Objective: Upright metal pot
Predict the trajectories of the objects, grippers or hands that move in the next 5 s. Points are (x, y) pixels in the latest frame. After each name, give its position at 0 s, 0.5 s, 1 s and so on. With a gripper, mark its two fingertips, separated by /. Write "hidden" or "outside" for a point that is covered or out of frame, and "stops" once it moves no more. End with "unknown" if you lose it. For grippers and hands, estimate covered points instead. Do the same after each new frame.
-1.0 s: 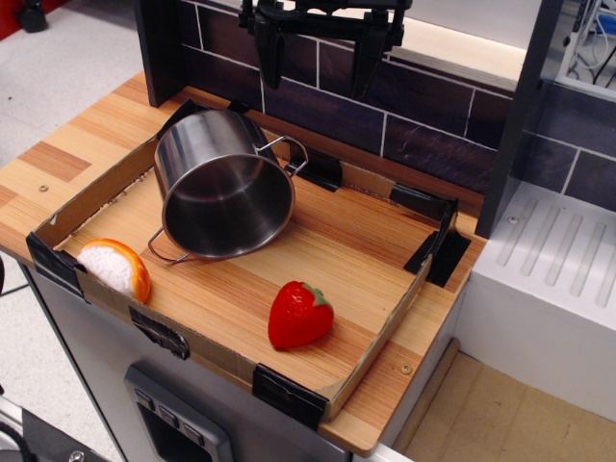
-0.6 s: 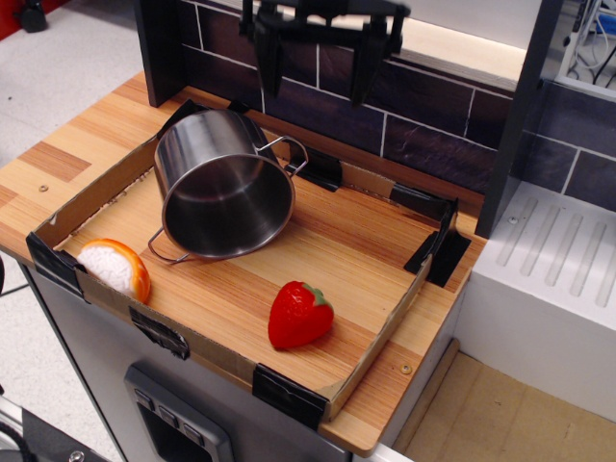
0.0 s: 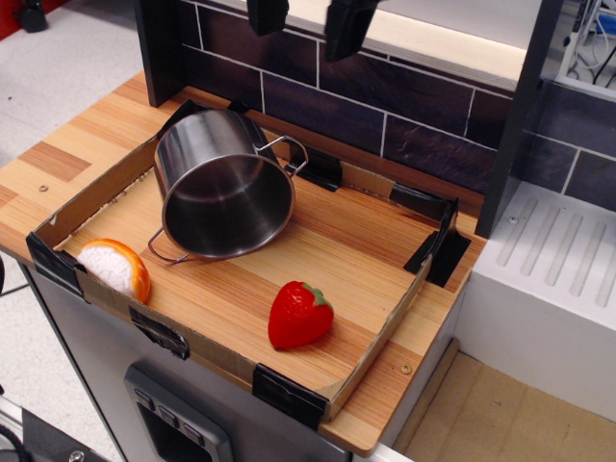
metal pot: (224, 187) (224, 187) (224, 187) (224, 187) (219, 187) (213, 178) (231, 134) (260, 163) (267, 190) (250, 188) (225, 193)
black robot gripper: (266, 35)/(336, 61) (253, 76)/(292, 131) (255, 110)/(275, 171) (253, 137)/(272, 193) (252, 154)/(269, 198) (260, 153)/(269, 181) (264, 126)/(269, 142) (277, 104)/(282, 113) (272, 107)/(278, 115) (246, 109)/(252, 117) (219, 118)/(225, 126)

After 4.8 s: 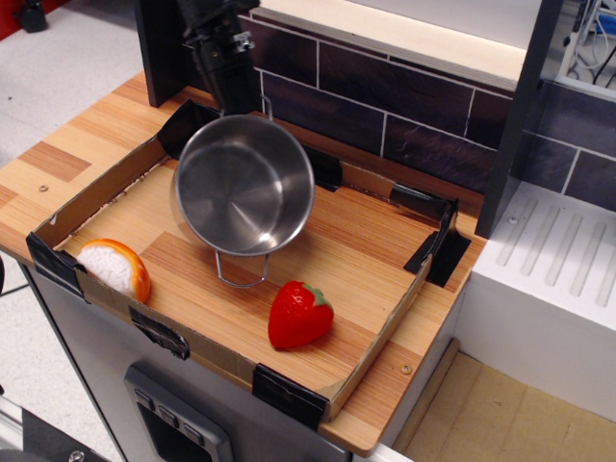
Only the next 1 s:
metal pot: (243, 188) (215, 199) (257, 203)
black robot gripper: (239, 113)/(244, 120) (201, 126)/(207, 134) (212, 141)/(218, 147)

